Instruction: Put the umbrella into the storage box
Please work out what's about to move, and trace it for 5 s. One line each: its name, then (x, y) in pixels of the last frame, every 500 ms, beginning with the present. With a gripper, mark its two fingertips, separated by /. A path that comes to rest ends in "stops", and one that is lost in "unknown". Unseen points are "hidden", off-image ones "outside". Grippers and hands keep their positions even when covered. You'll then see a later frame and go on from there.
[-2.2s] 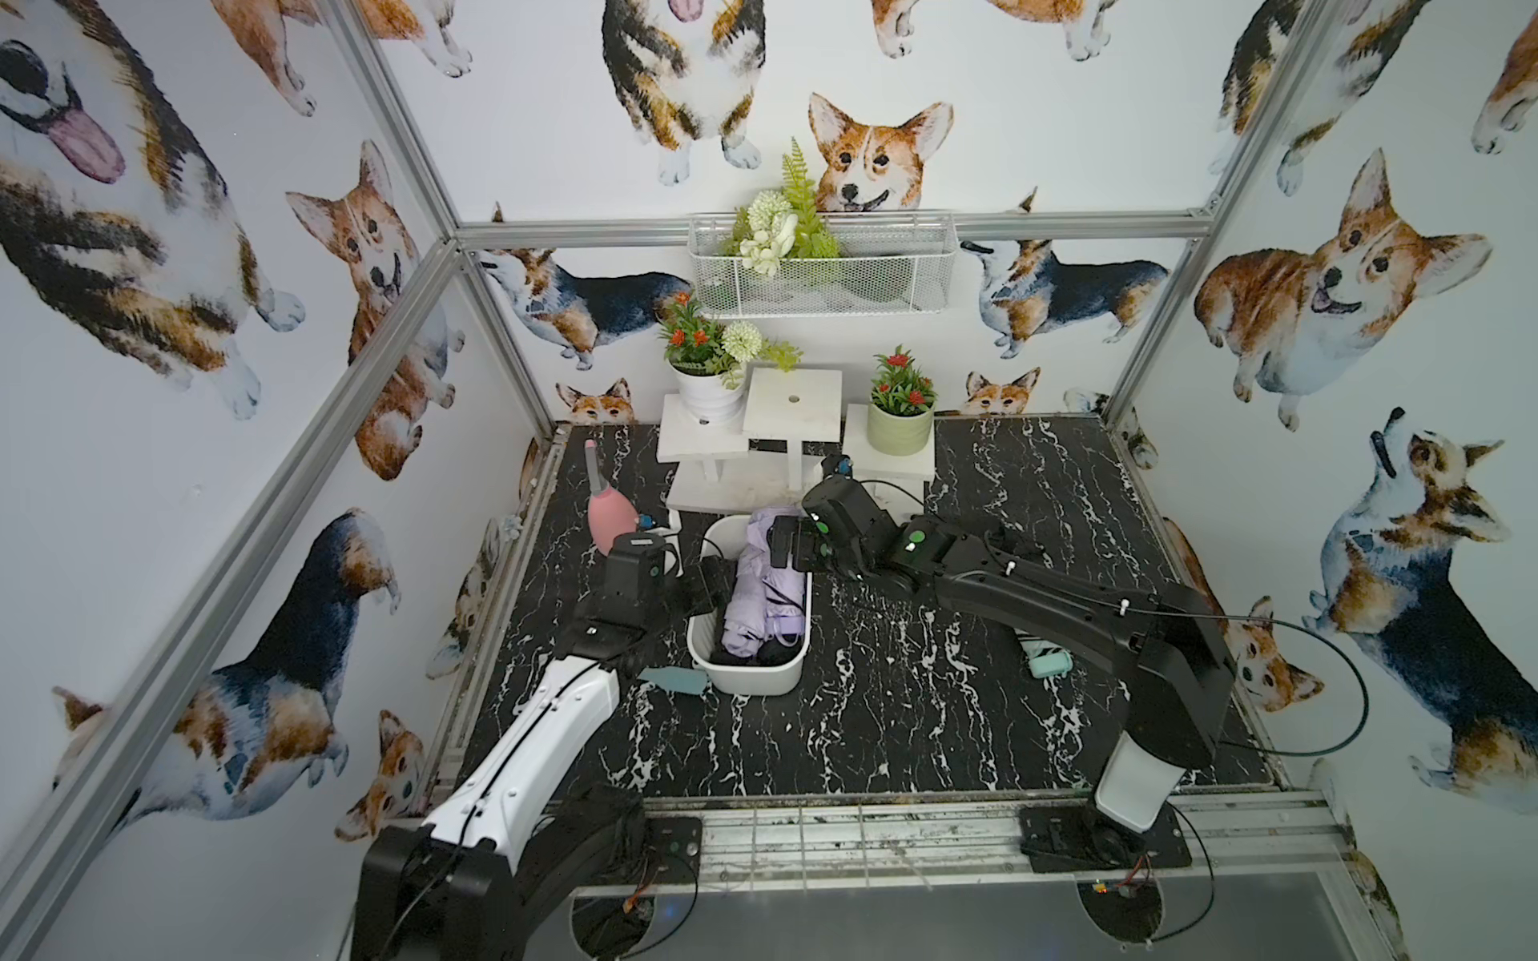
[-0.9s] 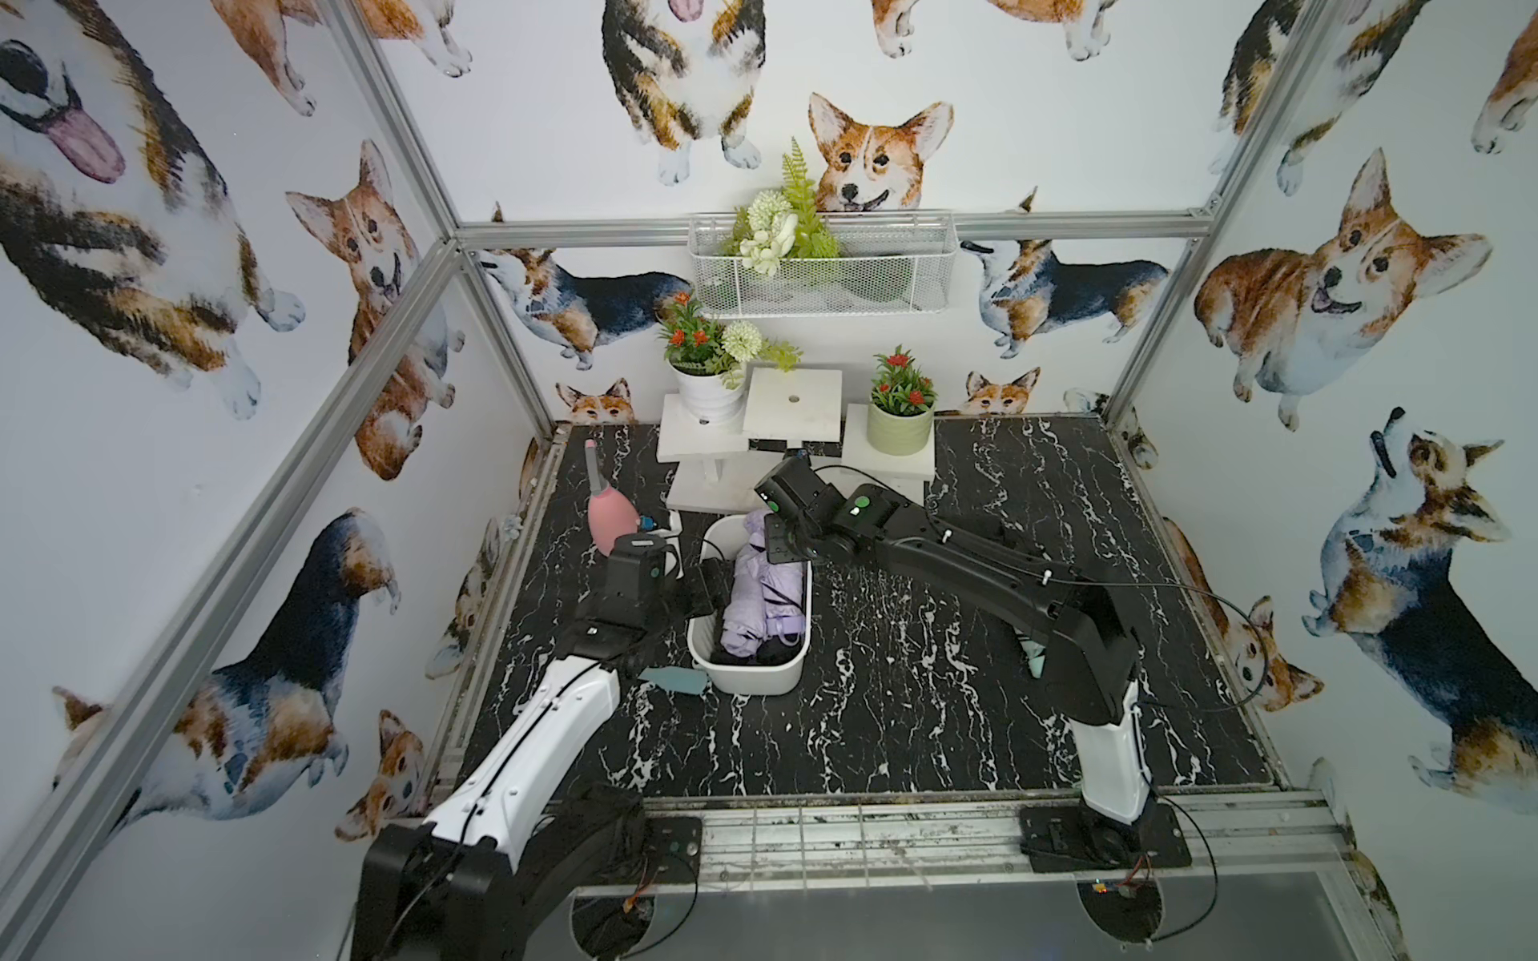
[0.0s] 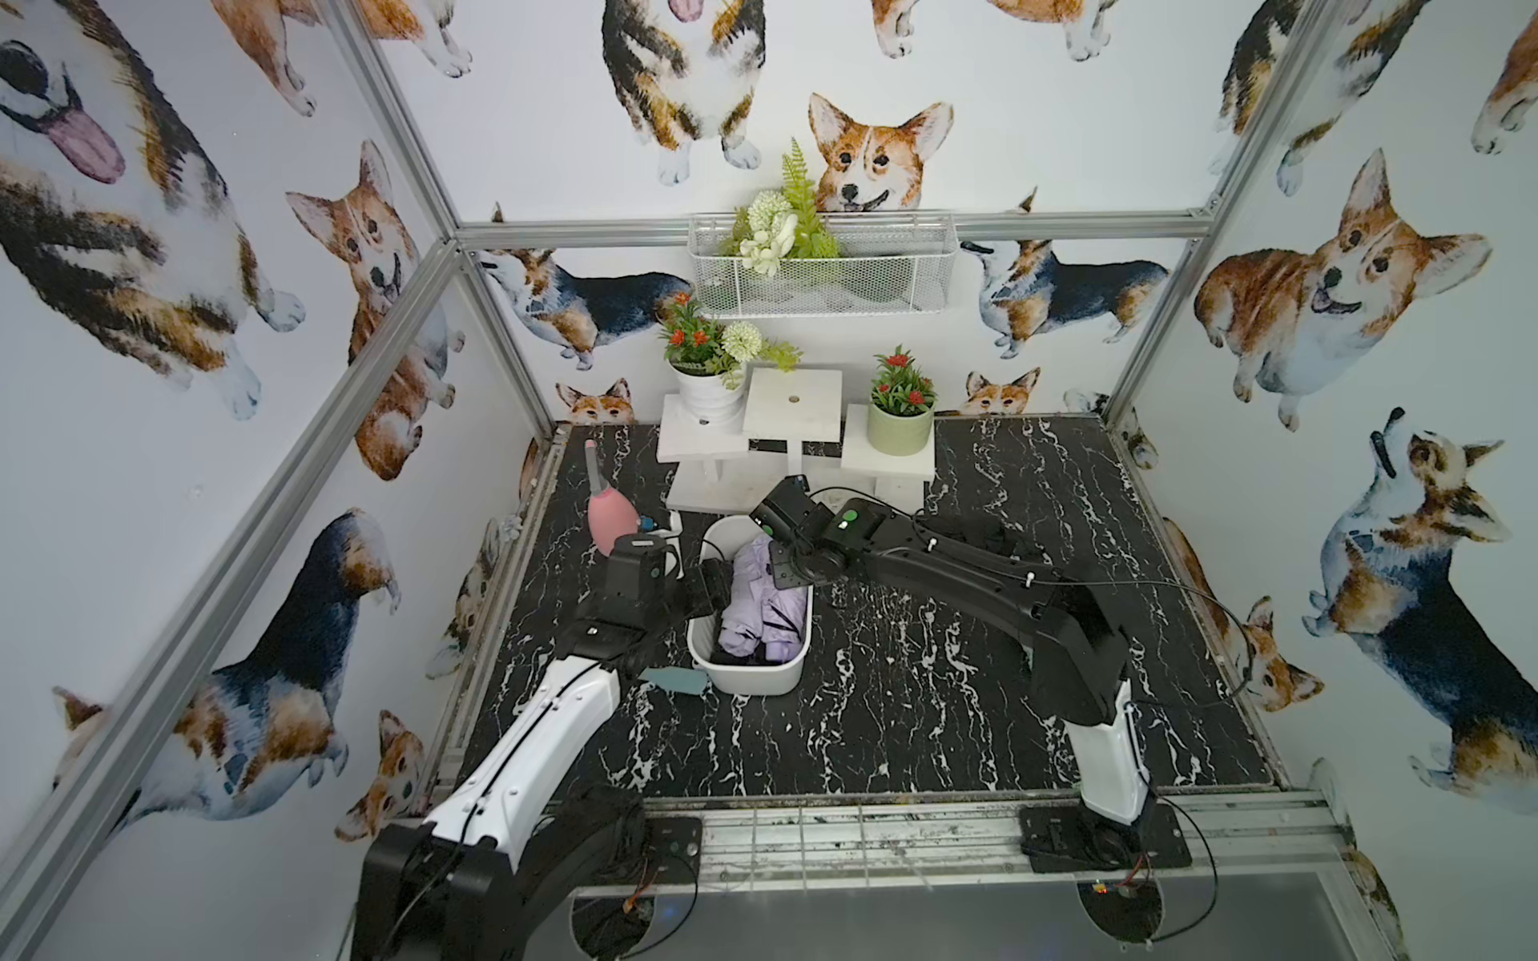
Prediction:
mint green folded umbrella: (1036, 634) (1036, 634) (1036, 634) (1036, 634) (1034, 633) (991, 608) (834, 562) (765, 582) (724, 593) stops
robot's right gripper: (793, 565)/(794, 565) (777, 558)/(795, 555) (891, 569)/(926, 566) (1001, 594)/(1050, 597) (1001, 607)/(1049, 608) (980, 582)/(999, 584) (806, 538)/(825, 537) (726, 556)/(756, 557) (761, 537)/(802, 538) (889, 540)/(927, 525) (931, 559)/(960, 529)

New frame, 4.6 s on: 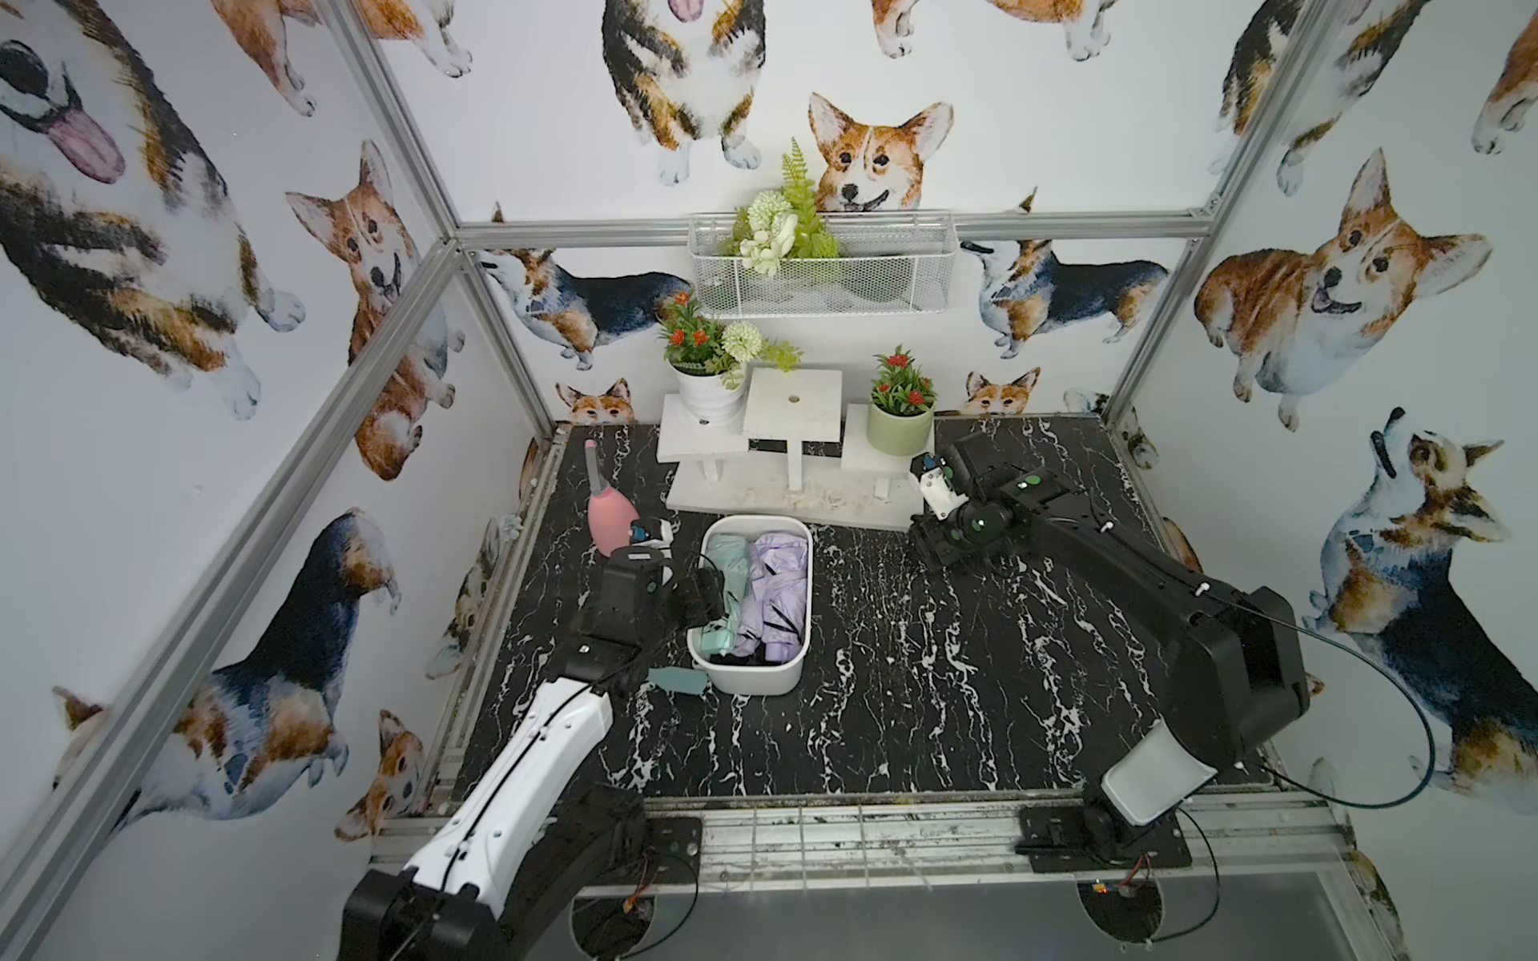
black folded umbrella: (961, 538) (959, 543) (954, 548) (952, 570) (902, 580) (839, 587) (801, 580) (782, 581) (767, 581) stops
robot's left gripper: (677, 582)/(722, 575) (681, 581)/(725, 574) (680, 581)/(725, 574) (681, 581)/(725, 575) (683, 581)/(727, 575) (684, 578)/(728, 573) (683, 577)/(727, 571) (682, 575)/(726, 570) (682, 575)/(726, 570) (690, 568)/(733, 565) (754, 555)/(777, 560)
robot's right gripper: (913, 551)/(950, 532) (938, 562)/(965, 529) (943, 555)/(963, 526) (938, 563)/(948, 549) (912, 558)/(924, 547) (848, 566)/(860, 564) (775, 523)/(776, 524) (757, 543)/(777, 546) (756, 551)/(783, 550) (779, 558)/(781, 558) (837, 541)/(849, 541)

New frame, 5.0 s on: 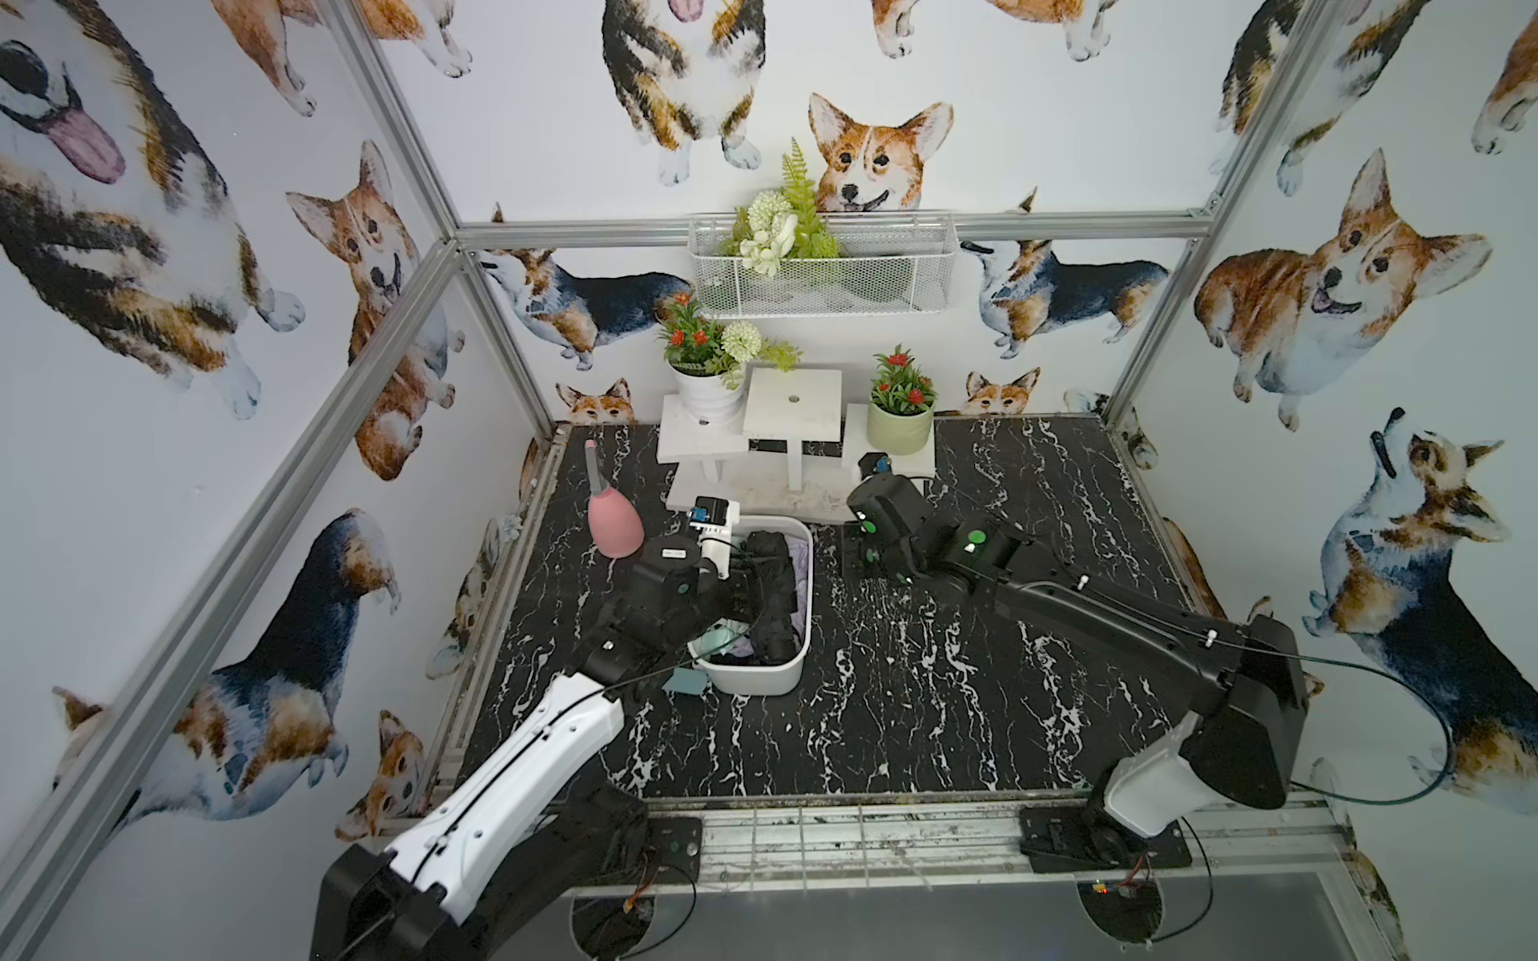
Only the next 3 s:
robot's left gripper: (754, 555)/(777, 560) (773, 553)/(780, 554) (748, 540)/(787, 542) (609, 537)/(665, 522) (602, 551)/(653, 540) stops
robot's right gripper: (837, 541)/(849, 541) (895, 539)/(907, 540) (916, 532)/(938, 537) (989, 514)/(1024, 524) (1025, 555)/(1066, 562) stops

